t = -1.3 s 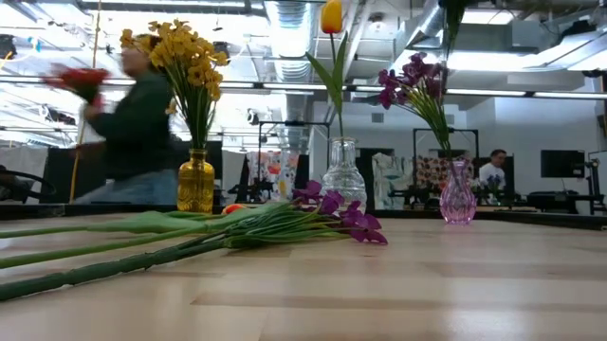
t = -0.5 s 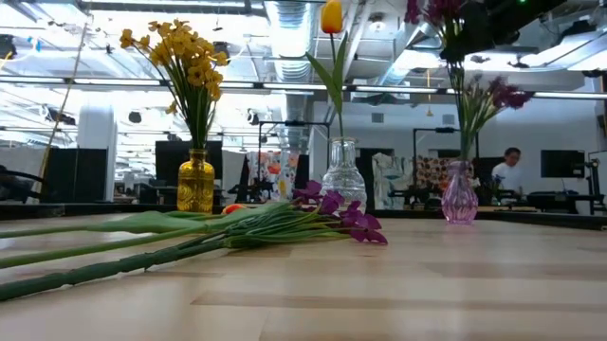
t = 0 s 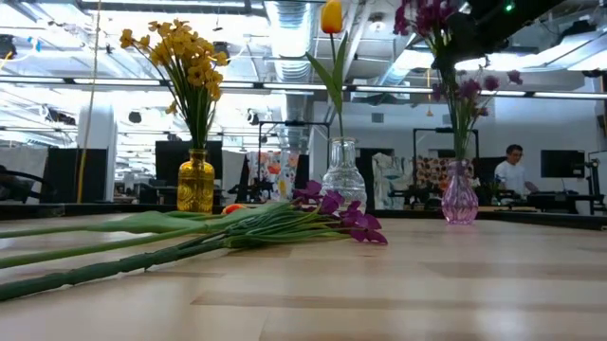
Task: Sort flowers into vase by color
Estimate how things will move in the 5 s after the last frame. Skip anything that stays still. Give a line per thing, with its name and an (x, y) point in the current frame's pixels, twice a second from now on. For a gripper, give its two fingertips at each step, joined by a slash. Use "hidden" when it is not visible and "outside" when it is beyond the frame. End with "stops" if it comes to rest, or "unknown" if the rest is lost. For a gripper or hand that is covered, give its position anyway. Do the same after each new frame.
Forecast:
purple flower bunch: (443, 89) (444, 95) (444, 102) (445, 108) (442, 111) (440, 112) stops
robot's right gripper: (431, 65)/(433, 65) (428, 79)/(431, 80) (430, 108)/(432, 109) (430, 113)/(433, 113) (429, 113)/(433, 113) (427, 114)/(433, 114) (424, 113)/(436, 114) (422, 112)/(437, 114) stops

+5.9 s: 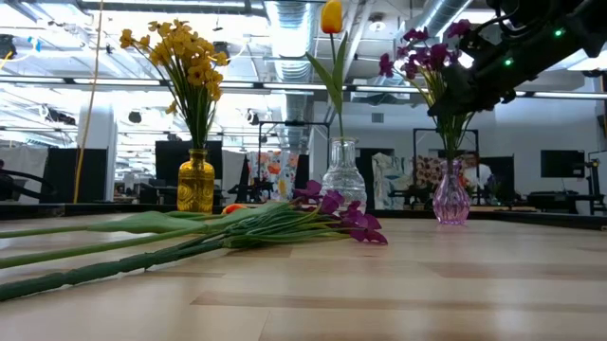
robot's left gripper: outside outside outside outside outside outside outside outside outside (209, 44)/(214, 32) (177, 122)/(182, 120)
robot's right gripper: (428, 114)/(442, 114) (429, 115)/(441, 113) (429, 115)/(441, 113) (429, 114)/(442, 113) (440, 103)/(452, 102) (442, 84)/(451, 87) (454, 53)/(461, 65) (462, 30)/(464, 49) outside/(465, 16) outside/(469, 4) outside/(459, 14)

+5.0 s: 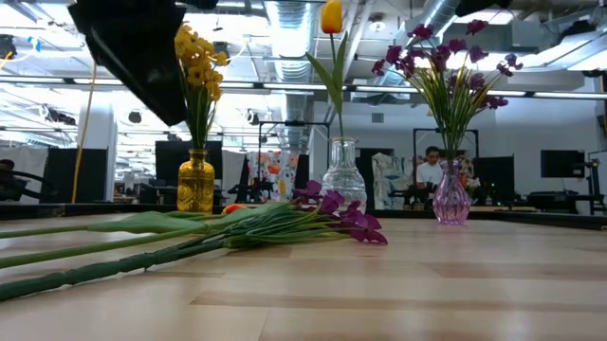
orange tulip: (135, 223) (135, 223) (135, 223) (138, 219) (146, 196) (154, 173) (170, 92) (213, 48) (286, 39) (320, 48) (323, 59)
robot's left gripper: (177, 122)/(182, 120) (170, 176)/(179, 179) (178, 214)/(188, 218) (171, 237)/(181, 240) (185, 232)/(185, 232) (200, 188)/(200, 188) (239, 90)/(240, 90) (288, 1)/(289, 1) outside outside outside
robot's right gripper: outside/(459, 14) (480, 15)/(464, 36) (470, 40)/(456, 57) (456, 58)/(446, 70) (458, 63)/(450, 72) (469, 53)/(464, 62) (481, 40)/(475, 51) (480, 42)/(475, 52) (480, 42)/(474, 52) (476, 40)/(471, 50) (475, 40)/(470, 50)

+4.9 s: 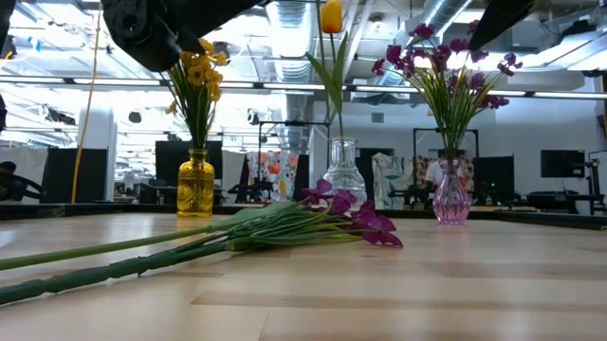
orange tulip: (323, 59) (323, 63) (330, 67) (335, 72) (334, 77) (335, 82) (336, 87) (339, 90) (341, 92) (344, 93) (347, 93)
robot's left gripper: outside outside outside outside outside (346, 12)/(346, 12) (347, 28)/(348, 27) (344, 39)/(349, 36) (342, 40)/(351, 34) (345, 37)/(357, 28) (348, 25)/(359, 16)

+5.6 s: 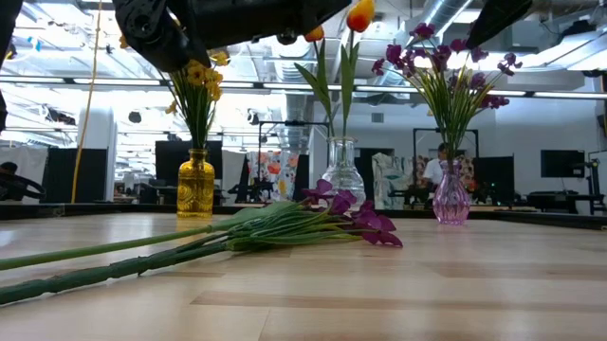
orange tulip: (187, 231) (187, 231) (187, 231) (187, 231) (187, 231) (188, 228) (190, 220) (193, 211) (212, 183) (259, 113) (309, 58)
purple flower bunch: (223, 241) (223, 241) (223, 241) (223, 241) (223, 241) (225, 240) (230, 240) (236, 240) stops
robot's left gripper: (350, 1)/outside outside (323, 17)/(334, 1) (254, 115)/(262, 96) (218, 157)/(229, 143) (232, 214)/(245, 212) (235, 234)/(248, 235) (237, 234)/(241, 235) (270, 189)/(271, 190) (317, 120)/(317, 120) outside
robot's right gripper: (472, 38)/(468, 48) (472, 38)/(468, 48) (470, 36)/(467, 47) (469, 35)/(466, 46) (437, 78)/(439, 88) (427, 106)/(430, 117) (426, 116)/(429, 129) stops

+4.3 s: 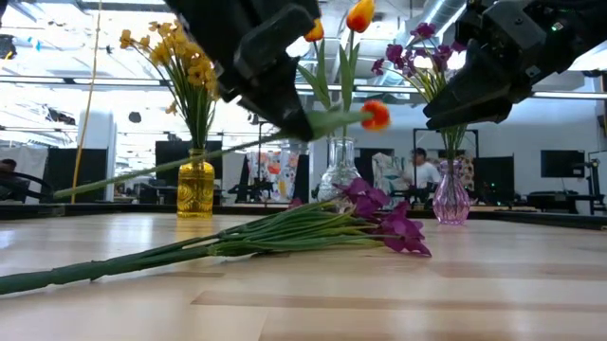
orange tulip: (239, 148) (288, 60) (340, 55) (331, 54) (329, 63) (330, 69) (336, 72) (342, 75) (349, 81) (354, 88) (353, 91)
robot's left gripper: (303, 144)/(304, 144) (365, 14)/(365, 14) outside outside outside outside outside outside (365, 1)/(365, 1) (368, 35)/(368, 35) (361, 45)/(367, 42)

